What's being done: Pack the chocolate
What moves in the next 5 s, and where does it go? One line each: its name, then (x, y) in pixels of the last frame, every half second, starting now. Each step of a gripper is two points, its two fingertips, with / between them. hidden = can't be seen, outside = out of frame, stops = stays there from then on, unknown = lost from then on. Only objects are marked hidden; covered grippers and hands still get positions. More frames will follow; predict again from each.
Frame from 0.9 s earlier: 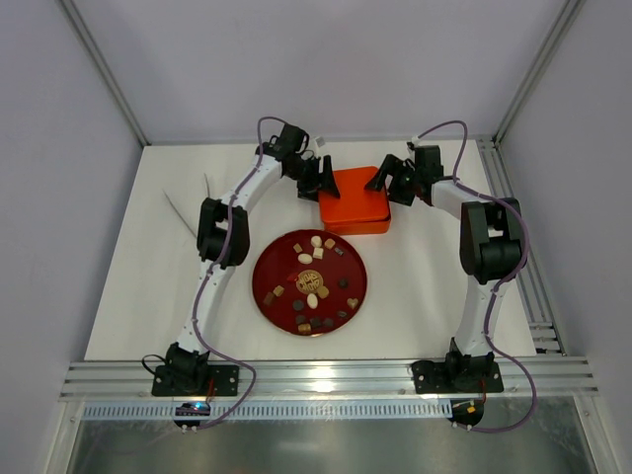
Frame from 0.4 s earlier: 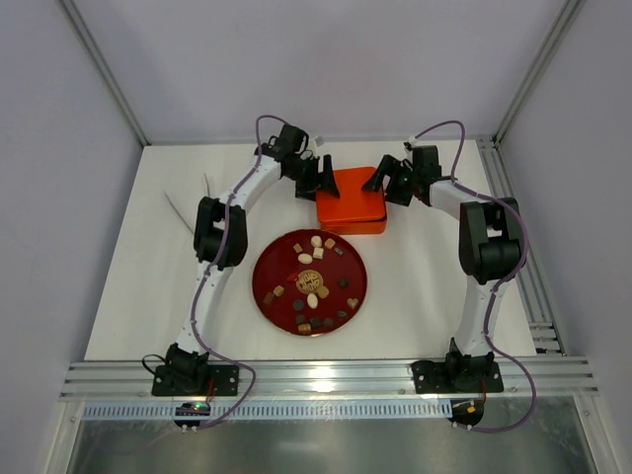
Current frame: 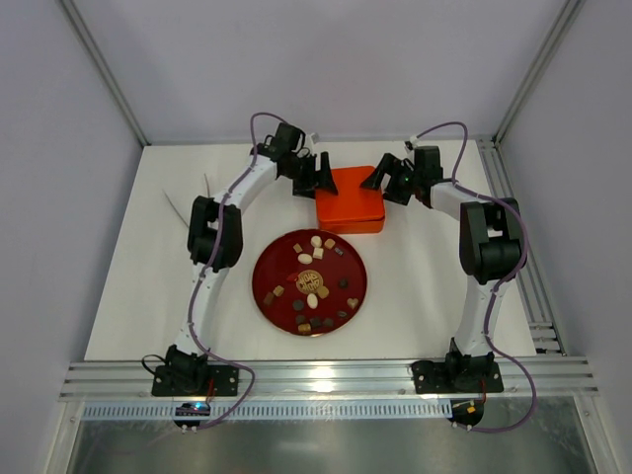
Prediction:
robot's right gripper: (361, 185)/(381, 195) (361, 185)/(380, 195) (362, 193)/(380, 203) (363, 194)/(380, 204) (365, 193)/(380, 203) (368, 192)/(378, 198) (367, 193)/(379, 199) (365, 207)/(381, 215) (369, 214)/(381, 221) (373, 220)/(383, 226) (369, 226)/(381, 234)

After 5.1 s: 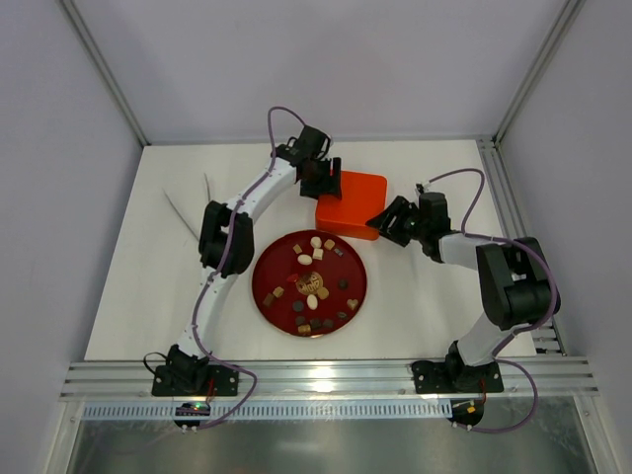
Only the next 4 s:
robot's left gripper: (322, 201)/(341, 200) (319, 199)/(337, 198) (316, 204)/(334, 202) (320, 215)/(335, 211) (317, 216)/(332, 210) (310, 201)/(323, 193) (312, 197)/(321, 191) (289, 189)/(305, 181) (262, 195)/(282, 191)
robot's right gripper: (369, 226)/(381, 234) (367, 224)/(377, 233) (369, 220)/(378, 228) (372, 204)/(385, 211) (371, 200)/(385, 208) (368, 198)/(382, 205) (368, 197)/(387, 205) (377, 166)/(405, 175) (399, 171)/(429, 178)

